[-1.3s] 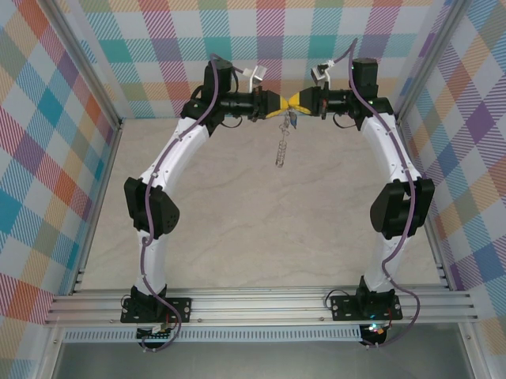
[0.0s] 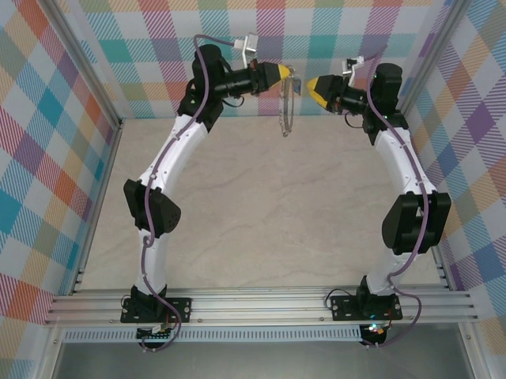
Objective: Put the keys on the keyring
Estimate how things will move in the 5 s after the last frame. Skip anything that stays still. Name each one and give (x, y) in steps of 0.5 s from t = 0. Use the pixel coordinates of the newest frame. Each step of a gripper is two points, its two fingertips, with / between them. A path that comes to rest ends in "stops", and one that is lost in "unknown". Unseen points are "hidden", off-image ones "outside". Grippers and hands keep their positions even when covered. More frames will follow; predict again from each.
large metal keyring with blue key: (288, 101) (289, 99) (290, 97) (291, 95) (290, 95) (285, 96) (278, 90) (279, 88) (286, 92) stops
robot's left gripper: (289, 72)/(289, 72) (290, 66)/(290, 66) (290, 67)/(290, 67) (290, 67)/(290, 67) (291, 68)/(291, 68) (291, 67)/(291, 67) (290, 64)/(290, 64) stops
robot's right gripper: (309, 85)/(311, 92) (306, 82)/(311, 87) (301, 88)/(310, 90) (294, 82)/(302, 84) (295, 86)/(295, 86) (291, 89)/(292, 89) (284, 88)/(284, 88) (281, 88)/(281, 88) (283, 104)/(289, 107) (308, 79)/(313, 86) (303, 60)/(304, 66)

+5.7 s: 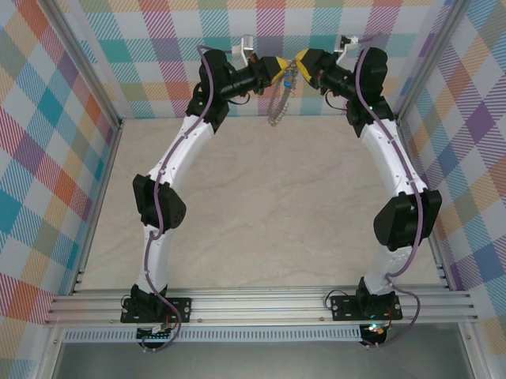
large metal keyring with blue key: (284, 92) (283, 93) (285, 92) (284, 99) (284, 105) (283, 110) (280, 111) (277, 112) (277, 113) stops
robot's left gripper: (286, 64)/(286, 64) (286, 63)/(286, 63) (286, 62)/(286, 62) (280, 69)/(283, 63) (266, 79)/(272, 72) (270, 82)/(273, 77) (274, 77)/(276, 74) (277, 79)/(279, 77) (278, 81)/(279, 80) (279, 83)/(280, 81) (280, 86)/(280, 85)
robot's right gripper: (297, 56)/(298, 62) (291, 57)/(292, 61) (289, 60)/(289, 61) (290, 63)/(290, 64) (295, 70)/(295, 70) (291, 78)/(291, 78) (281, 82)/(281, 82) stops

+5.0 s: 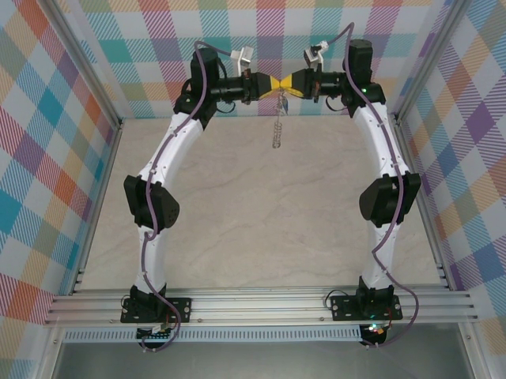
large metal keyring with blue key: (280, 115) (281, 116) (285, 115) (290, 113) (295, 111) (294, 111) (290, 110) (287, 110) (287, 110) (286, 109) (282, 107)
robot's left gripper: (280, 86)/(280, 85) (282, 88)/(282, 88) (285, 89)/(285, 88) (290, 85)/(290, 85) (289, 83)/(290, 83) (289, 82)/(289, 82) (289, 82)/(289, 82) (289, 82)/(289, 82) (288, 81)/(288, 81) (288, 79)/(288, 79) (287, 77)/(287, 76)
robot's right gripper: (281, 85)/(281, 85) (282, 85)/(282, 85) (287, 78)/(288, 85) (304, 83)/(305, 91) (306, 89)/(307, 96) (299, 98)/(304, 103) (296, 93)/(302, 96) (294, 98)/(296, 100) (293, 100)/(293, 100) (289, 100)/(289, 100) (282, 99)/(282, 99)

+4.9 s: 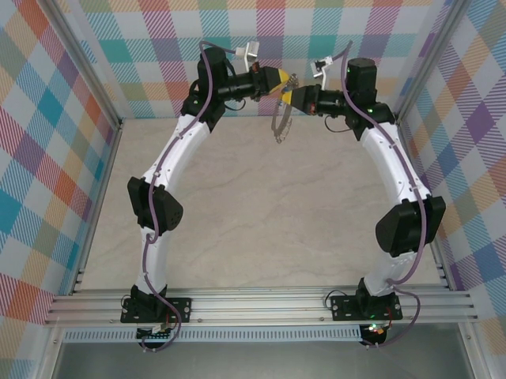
large metal keyring with blue key: (285, 108) (279, 104) (284, 102) (285, 101) (286, 101) (286, 102) (286, 104) (286, 107) (288, 117) (288, 125) (278, 131)
robot's left gripper: (287, 77)/(287, 76) (287, 77)/(287, 76) (287, 71)/(287, 71) (287, 69)/(287, 69) (287, 68)/(287, 68) (288, 69)/(288, 69) (288, 71)/(288, 71) (288, 70)/(288, 70) (267, 76)/(271, 70) (265, 85)/(267, 82) (280, 98)/(283, 95)
robot's right gripper: (283, 99)/(283, 99) (280, 99)/(281, 100) (309, 98)/(313, 103) (308, 72)/(310, 77) (296, 68)/(297, 72) (295, 67)/(296, 71) (293, 70)/(293, 72) (292, 71)/(292, 71) (295, 68)/(295, 68) (292, 95)/(292, 95) (283, 108)/(283, 108)

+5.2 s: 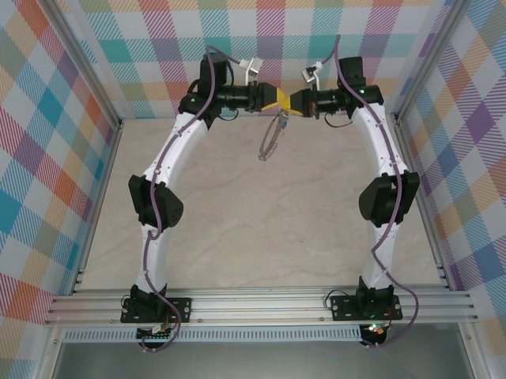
large metal keyring with blue key: (274, 133) (283, 130) (282, 127) (282, 127) (284, 125) (285, 125) (285, 125) (285, 125) (286, 122) stops
robot's left gripper: (281, 99)/(283, 97) (277, 100)/(280, 97) (281, 94)/(283, 92) (283, 94)/(285, 92) (285, 97)/(287, 95) (287, 98)/(288, 95) (290, 95)/(291, 94) (282, 91)/(285, 88) (280, 89)/(283, 86) (288, 92)/(290, 90) (289, 91)/(290, 89)
robot's right gripper: (283, 107)/(283, 107) (287, 100)/(287, 100) (286, 98)/(286, 98) (287, 98)/(287, 98) (289, 95)/(289, 95) (289, 94)/(289, 94) (289, 95)/(289, 95) (290, 94)/(290, 94) (290, 90)/(290, 90) stops

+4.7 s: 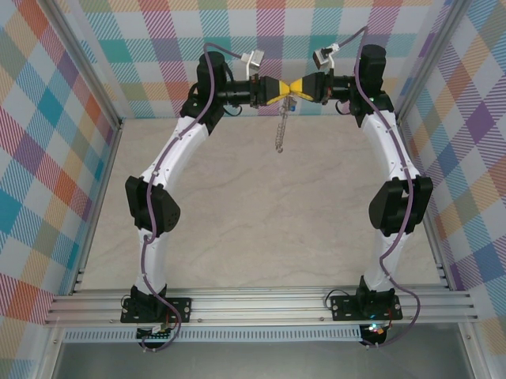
large metal keyring with blue key: (285, 122) (290, 120) (291, 116) (291, 104) (289, 101) (289, 100) (283, 99) (272, 97) (272, 97) (275, 96) (277, 96)
robot's left gripper: (289, 92)/(290, 90) (290, 91)/(290, 91) (290, 87)/(290, 87) (288, 74)/(288, 74) (288, 70)/(288, 70) (288, 70)/(288, 70) (288, 69)/(288, 69) (287, 68)/(287, 68) stops
robot's right gripper: (290, 89)/(290, 89) (291, 89)/(291, 89) (294, 80)/(294, 84) (313, 80)/(315, 85) (300, 90)/(306, 93) (295, 81)/(300, 83) (290, 89)/(290, 89) (287, 90)/(287, 90) (278, 87)/(278, 87) (276, 86)/(276, 86) (272, 91)/(275, 93)

